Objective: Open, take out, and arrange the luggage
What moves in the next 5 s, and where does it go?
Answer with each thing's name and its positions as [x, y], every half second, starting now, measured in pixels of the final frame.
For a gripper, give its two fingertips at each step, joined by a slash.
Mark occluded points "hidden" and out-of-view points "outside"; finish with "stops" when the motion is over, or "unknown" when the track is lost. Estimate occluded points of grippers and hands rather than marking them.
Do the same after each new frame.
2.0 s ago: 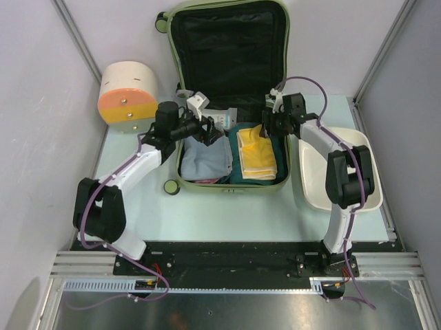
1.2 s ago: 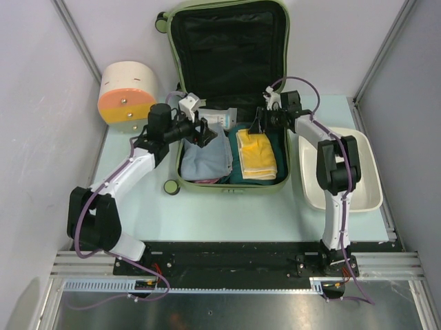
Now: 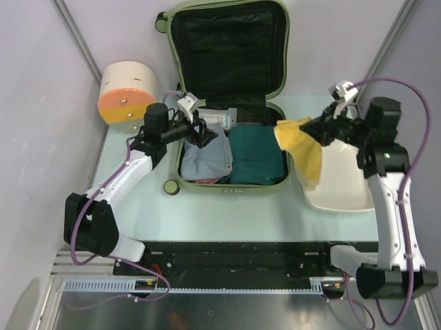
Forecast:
yellow towel: [302, 149] [314, 160] [325, 170] [335, 179] stops
robot's left gripper: [204, 122]/[217, 133] [207, 123]/[219, 134] [206, 122]/[219, 132] [198, 133]/[211, 145] [212, 151]/[218, 169] [223, 158]/[226, 172] [218, 154]/[218, 154] [212, 149]/[212, 149] [211, 150]/[211, 150] [211, 150]/[212, 152] [206, 146]/[216, 162]
robot's right gripper: [302, 125]/[302, 125] [327, 159]/[327, 159] [333, 152]/[333, 152] [329, 145]/[342, 145] [302, 133]/[317, 132] [263, 139]/[280, 140] [240, 147]/[254, 149] [222, 149]/[234, 153] [217, 148]/[230, 153] [220, 149]/[229, 153] [218, 144]/[218, 144]

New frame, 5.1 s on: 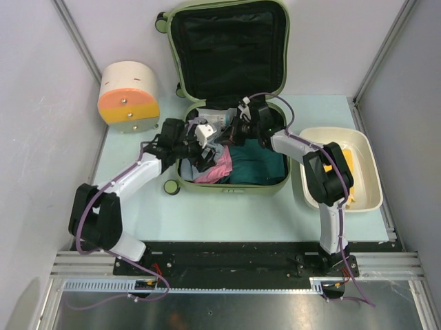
gray-blue garment: [202, 148] [201, 147] [201, 147] [200, 148] [200, 148] [200, 148] [200, 148] [200, 148] [200, 148] [201, 147] [209, 139]
robot's left gripper: [205, 147]/[216, 163] [204, 143]/[217, 154] [211, 148]/[211, 148] [205, 144]/[206, 145] [206, 144]/[207, 145] [206, 144]/[206, 145] [207, 146]/[208, 147] [208, 146]/[209, 147] [209, 147]/[210, 148] [204, 145]/[212, 152] [178, 128]/[197, 144]
robot's right gripper: [216, 142]/[216, 142] [212, 141]/[212, 141] [211, 140]/[212, 141] [218, 128]/[230, 138] [207, 137]/[220, 151] [202, 133]/[214, 148] [204, 135]/[216, 149] [204, 133]/[214, 145] [202, 133]/[212, 144] [206, 139]/[207, 140] [209, 131]/[210, 132]

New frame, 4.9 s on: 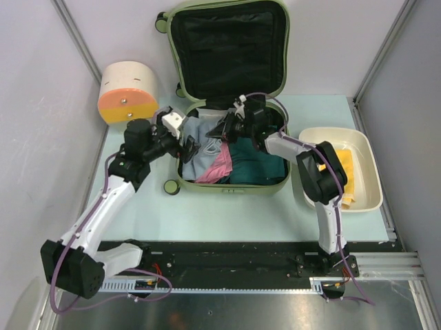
gray-blue garment: [203, 146] [241, 108] [328, 134] [325, 155] [324, 169] [328, 173] stops
robot's left gripper: [181, 128]/[200, 144] [178, 132]/[197, 148] [189, 135]/[204, 150] [194, 136]/[208, 151] [193, 136]/[207, 151] [192, 134]/[207, 148] [202, 127]/[215, 146] [247, 161]/[245, 183] [253, 171]/[253, 174] [247, 151]/[247, 151] [248, 151]/[248, 151]
robot's right gripper: [208, 135]/[209, 136] [244, 102]/[245, 102] [329, 125]/[331, 125] [331, 146]/[332, 147] [327, 164]/[327, 165] [335, 161]/[349, 165] [341, 134]/[365, 128] [300, 138]/[318, 129] [299, 137]/[316, 132] [292, 140]/[307, 133] [260, 165]/[266, 144]

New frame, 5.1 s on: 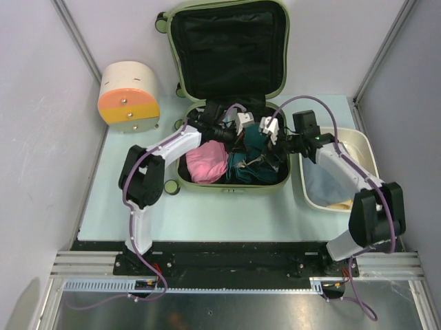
dark teal shorts: [254, 154] [254, 153] [256, 150] [257, 149] [258, 148] [258, 147] [258, 147] [256, 146] [254, 145] [254, 145] [257, 143]
robot's left gripper: [248, 151]/[248, 151] [236, 140]/[241, 157] [230, 146]/[230, 168] [241, 142]/[242, 164] [249, 150]/[249, 153] [248, 151]/[248, 153] [247, 152]/[248, 154] [245, 147]/[245, 149] [243, 143]/[244, 145] stops
robot's right gripper: [258, 165]/[264, 145] [262, 149]/[263, 148] [267, 139]/[267, 139] [266, 139]/[266, 139] [267, 144]/[268, 143] [262, 147]/[269, 128] [249, 161]/[252, 141] [242, 163]/[246, 144] [240, 150]/[243, 142] [240, 153]/[243, 142] [243, 150]/[245, 145]

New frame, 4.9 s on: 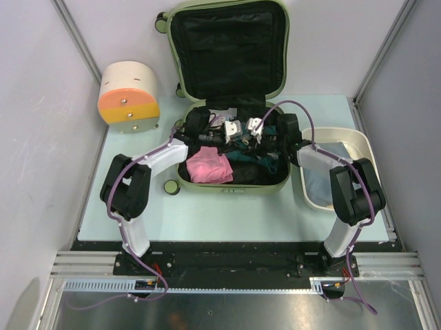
dark teal shorts: [254, 146] [272, 133] [290, 120] [333, 122] [335, 147] [333, 164] [335, 169] stops
pink garment: [209, 159] [209, 159] [209, 159] [209, 159] [209, 159] [209, 159] [209, 159] [209, 160] [211, 159] [215, 156] [219, 153]
robot's left gripper: [242, 144]/[243, 146] [237, 122]/[240, 142] [221, 109]/[228, 131] [228, 115]/[234, 135] [229, 114]/[235, 135] [227, 118]/[234, 138] [225, 125]/[232, 145] [214, 131]/[226, 147] [211, 162]/[218, 180] [217, 165]/[217, 165] [221, 152]/[221, 152]
robot's right gripper: [242, 152]/[245, 143] [252, 144]/[253, 141] [285, 106]/[288, 103] [346, 109]/[349, 105] [331, 144]/[332, 140] [322, 201]/[325, 181] [323, 202]/[327, 176] [319, 186]/[332, 175] [323, 180]/[337, 168] [316, 151]/[333, 138] [277, 146]/[288, 126]

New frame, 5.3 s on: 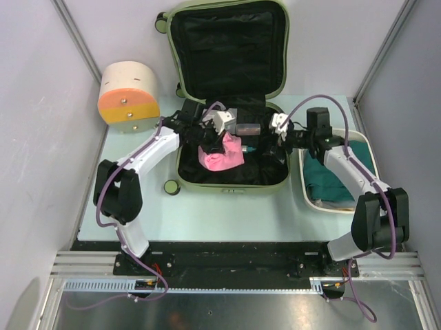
pink garment: [221, 151] [225, 149] [228, 148] [229, 159] [240, 159] [269, 146] [309, 166] [327, 176] [330, 174] stops
robot's left gripper: [223, 150]/[223, 150] [228, 145]/[228, 145] [230, 147]/[231, 147] [236, 159]/[236, 159] [234, 152]/[235, 167] [211, 109]/[220, 128] [228, 122]/[234, 141] [231, 133]/[236, 151] [229, 135]/[235, 152] [223, 132]/[231, 150] [218, 133]/[228, 151]
robot's right gripper: [263, 154]/[269, 131] [244, 160]/[248, 136] [229, 153]/[235, 128] [232, 163]/[232, 142] [241, 157]/[241, 155] [274, 125]/[275, 123] [321, 148]/[323, 147] [329, 165]/[330, 164] [334, 157]/[340, 156] [350, 129]/[368, 125] [323, 177]/[343, 175]

